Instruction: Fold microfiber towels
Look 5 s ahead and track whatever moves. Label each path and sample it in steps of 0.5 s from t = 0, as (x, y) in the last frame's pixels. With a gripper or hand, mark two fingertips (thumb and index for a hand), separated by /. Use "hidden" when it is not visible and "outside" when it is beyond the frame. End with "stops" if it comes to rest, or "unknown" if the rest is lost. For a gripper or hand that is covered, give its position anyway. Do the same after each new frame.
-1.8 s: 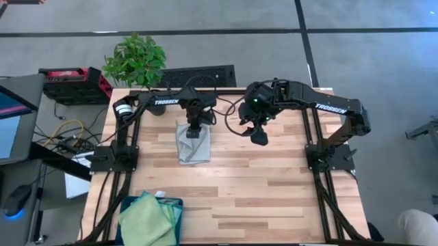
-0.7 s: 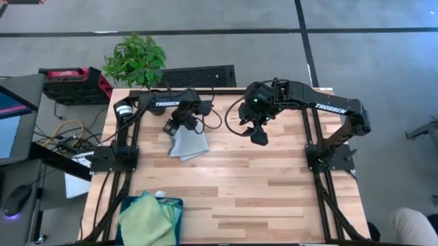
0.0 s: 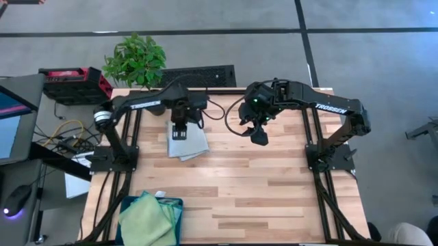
light gray microfiber towel: (188, 138) (188, 138) (188, 138) (187, 138) (186, 139) (185, 140) (177, 159) (168, 183) (159, 205) (155, 215) (154, 216)
robot's left gripper: (179, 125)/(179, 131) (192, 150)/(192, 156) (191, 149)/(193, 154) (191, 152)/(192, 158) (189, 151)/(191, 156) (187, 155)/(188, 158) (180, 167)/(180, 167) (163, 192)/(163, 192) (150, 218)/(150, 218) (150, 241)/(150, 241) (147, 241)/(148, 245)

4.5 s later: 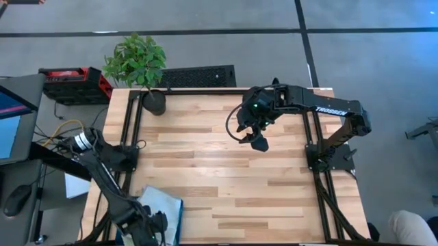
robot's left gripper: (150, 241)/(150, 241) (147, 241)/(148, 245) (141, 243)/outside (161, 192)/(162, 197) (159, 127)/(159, 127) (157, 127)/(157, 127) (154, 128)/(154, 128) (156, 129)/(156, 129) (164, 136)/(164, 136) stops
robot's right gripper: (240, 143)/(238, 132) (239, 143)/(236, 131) (242, 143)/(240, 132) (266, 136)/(263, 124) (289, 110)/(289, 109) (288, 115)/(288, 115) (279, 130)/(279, 129) (279, 134)/(279, 133) (276, 136)/(276, 136) (270, 145)/(270, 144) (269, 145)/(269, 145)

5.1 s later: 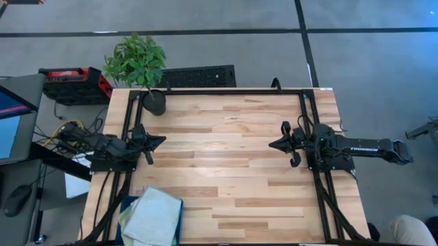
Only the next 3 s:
human hand: outside outside outside (1, 205)/(12, 193) (1, 206)/(14, 194) (1, 207)/(16, 195) (3, 210)/(21, 196)

